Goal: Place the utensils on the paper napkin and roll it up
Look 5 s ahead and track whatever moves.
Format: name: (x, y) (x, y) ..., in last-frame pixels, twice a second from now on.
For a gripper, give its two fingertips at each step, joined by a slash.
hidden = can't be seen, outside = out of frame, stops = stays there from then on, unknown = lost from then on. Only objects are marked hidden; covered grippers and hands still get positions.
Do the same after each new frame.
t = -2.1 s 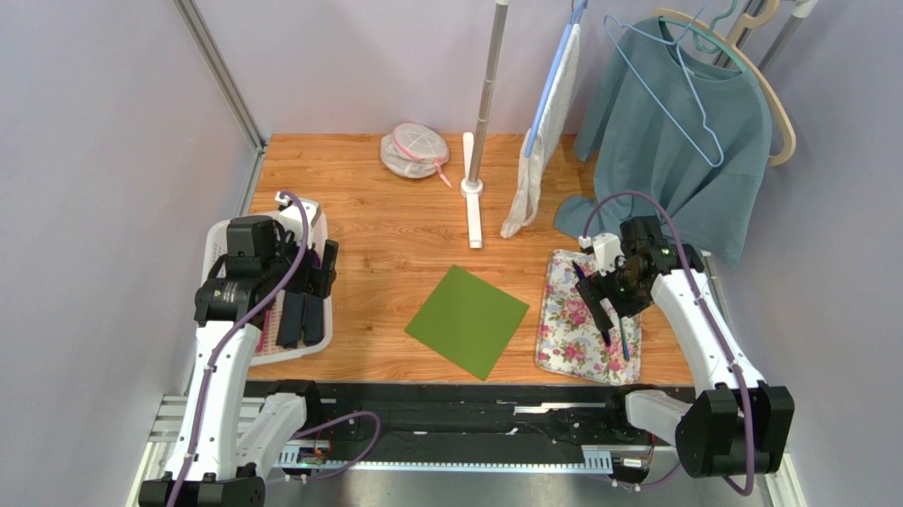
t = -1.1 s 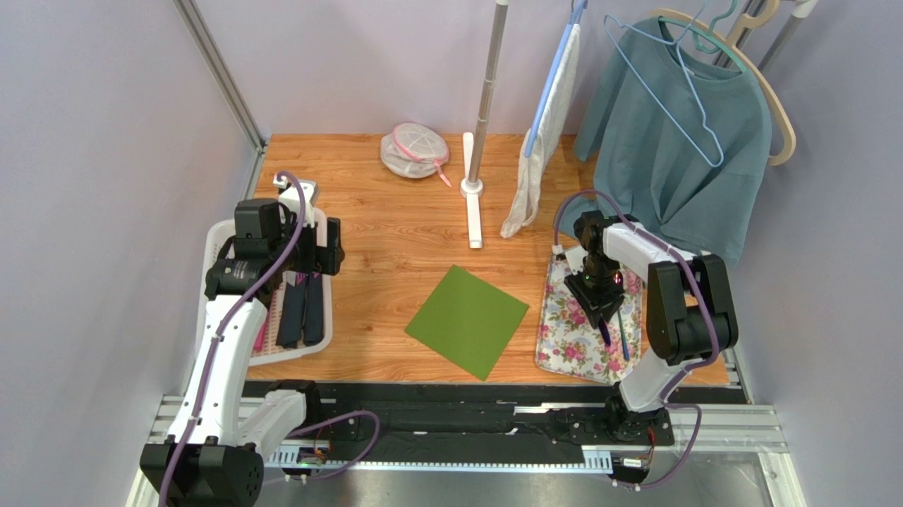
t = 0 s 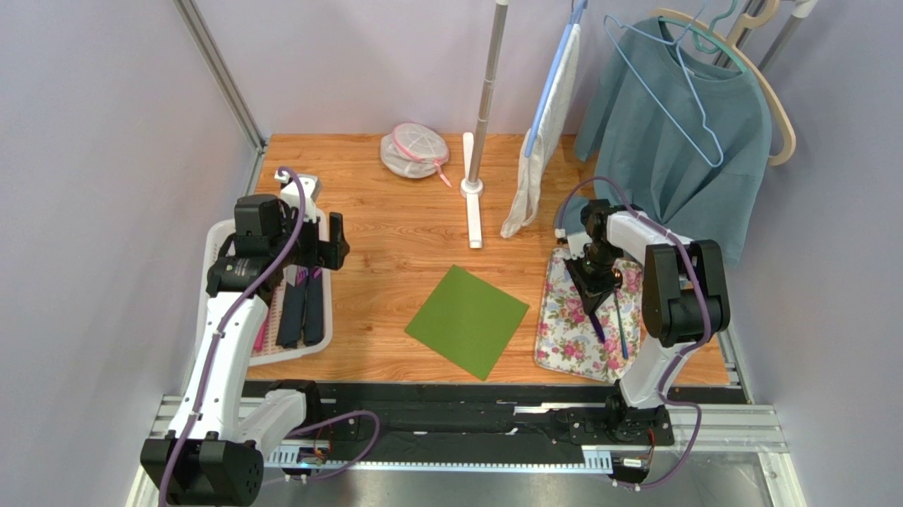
dark purple knife: (587, 301) (579, 292) (537, 299) (486, 308) (465, 300) (458, 297) (452, 295) stops
white towel with blue hanger: (545, 130) (545, 130) (545, 130) (545, 130) (545, 130) (545, 130) (545, 130) (545, 130) (545, 130) (549, 118) (582, 114)
robot's right gripper: (589, 311)/(590, 311) (580, 302)/(581, 301) (538, 320)/(539, 320) (489, 324)/(489, 324) (465, 307)/(465, 307) (462, 310)/(463, 309) (453, 308)/(454, 308) (451, 303)/(452, 303) (442, 301)/(459, 300) (467, 279)/(492, 272) (572, 287)/(598, 290)

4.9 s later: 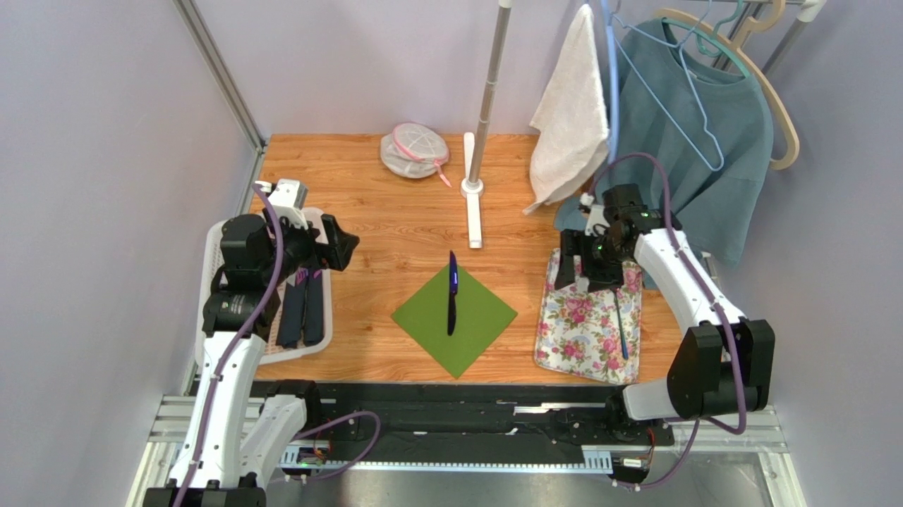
iridescent spoon: (621, 314) (621, 314) (621, 314) (617, 313) (596, 302) (543, 289) (477, 293) (468, 287) (463, 287) stops
white towel with blue hanger: (574, 113) (613, 117) (605, 121) stops
robot's left gripper: (319, 231)/(356, 237) (322, 230)/(359, 236) (323, 230)/(360, 236) (324, 232)/(360, 238) (323, 233)/(360, 238) (333, 241)/(366, 244) (342, 252)/(373, 252) (344, 252)/(374, 251) (344, 253)/(374, 252) (344, 253)/(374, 252) (351, 245)/(380, 260)
robot's right gripper: (556, 288)/(586, 290) (600, 306)/(617, 307) (613, 314)/(626, 314) (615, 316)/(615, 316) (602, 299)/(602, 299) (532, 286)/(532, 286) (478, 295)/(478, 295) (466, 289)/(466, 289) (462, 290)/(463, 290) (456, 290)/(460, 291) (449, 274)/(466, 275)

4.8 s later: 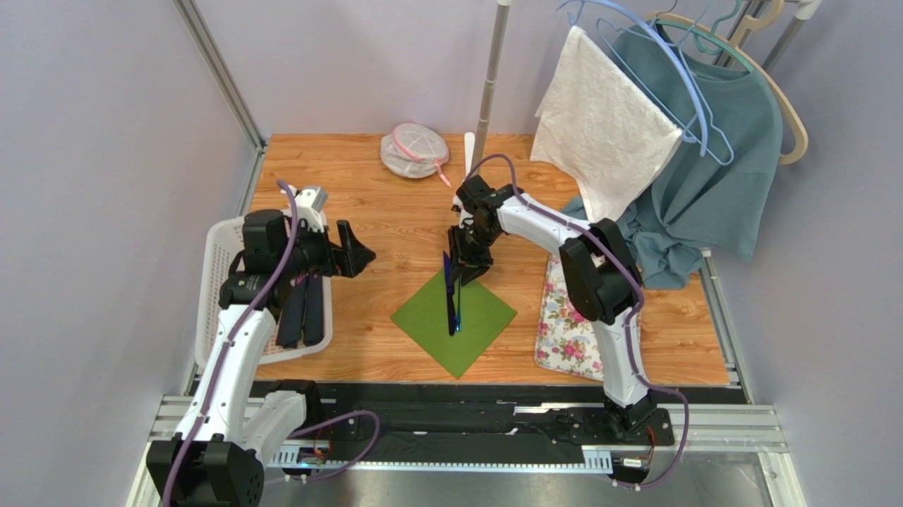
robot's left gripper: (342, 249)/(374, 254) (425, 306)/(428, 345) (468, 369)/(463, 384) (466, 370)/(461, 383) (464, 368)/(461, 379) (465, 372)/(465, 372) (469, 359)/(465, 371) (469, 374)/(465, 385) (466, 379)/(461, 390) (467, 382)/(467, 382) (464, 362)/(464, 362)
robot's right gripper: (451, 283)/(461, 284) (469, 289)/(499, 291) (488, 298)/(508, 301) stops

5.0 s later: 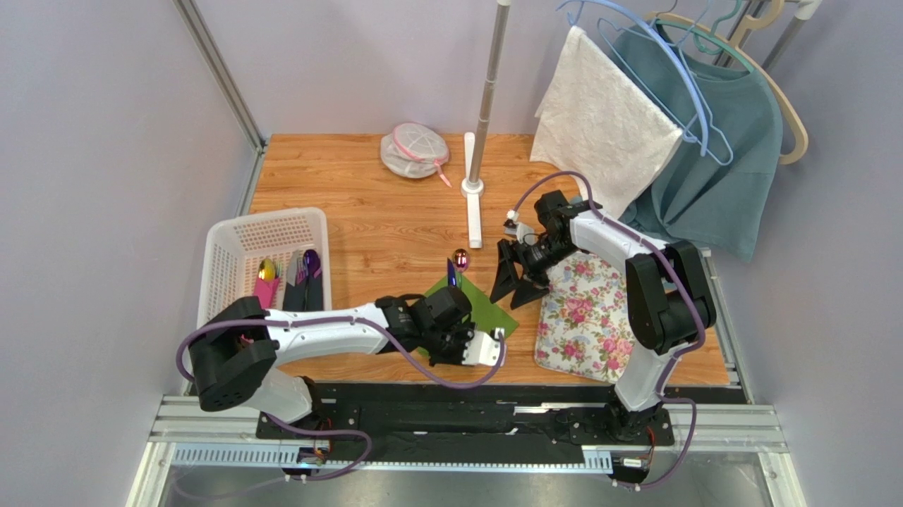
robot's left gripper: (464, 358)/(464, 358) (466, 335)/(466, 335) (464, 326)/(464, 326) (465, 319)/(465, 319) (465, 315)/(465, 315) (460, 308)/(463, 321) (459, 316)/(464, 321) (450, 327)/(451, 327) stops
robot's right gripper: (492, 301)/(510, 306) (499, 312)/(505, 314) (498, 320)/(501, 321) (489, 326)/(490, 327) (481, 334)/(481, 334) (478, 333)/(478, 333) (481, 330)/(481, 330) (481, 328)/(481, 328) (474, 317)/(474, 317) (464, 336)/(464, 336) (474, 337)/(474, 337)

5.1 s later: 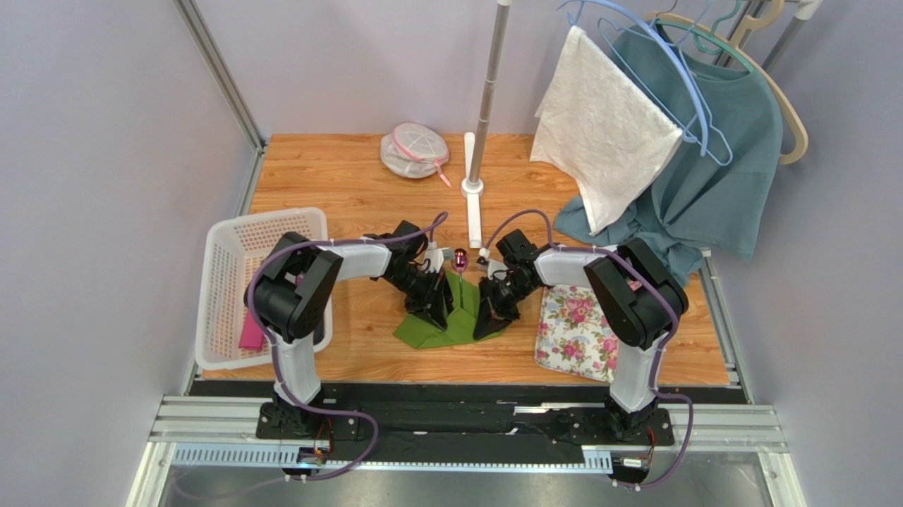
robot's left gripper: (446, 327)/(446, 327) (445, 327)/(445, 327) (435, 318)/(435, 318) (439, 309)/(440, 309) (447, 332)/(449, 332) (440, 335)/(442, 336) (428, 334)/(430, 335) (432, 328)/(434, 328) (449, 317)/(451, 317) stops

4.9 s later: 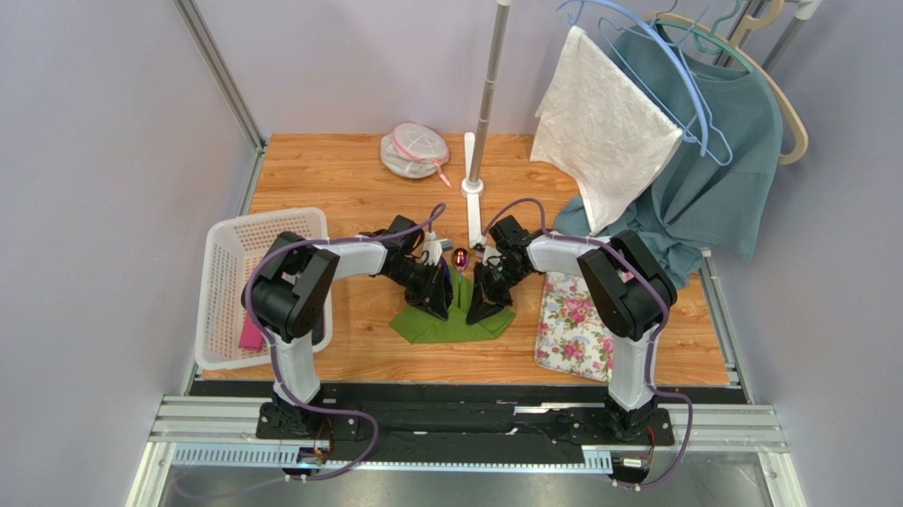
robot's left gripper: (446, 317)/(448, 317) (425, 278)/(440, 279) (414, 269)/(433, 273) (416, 269)/(437, 273) (417, 267)/(442, 272) (425, 263)/(442, 265) (444, 243)/(457, 247) (455, 240)/(463, 244) (457, 243)/(465, 246) stops

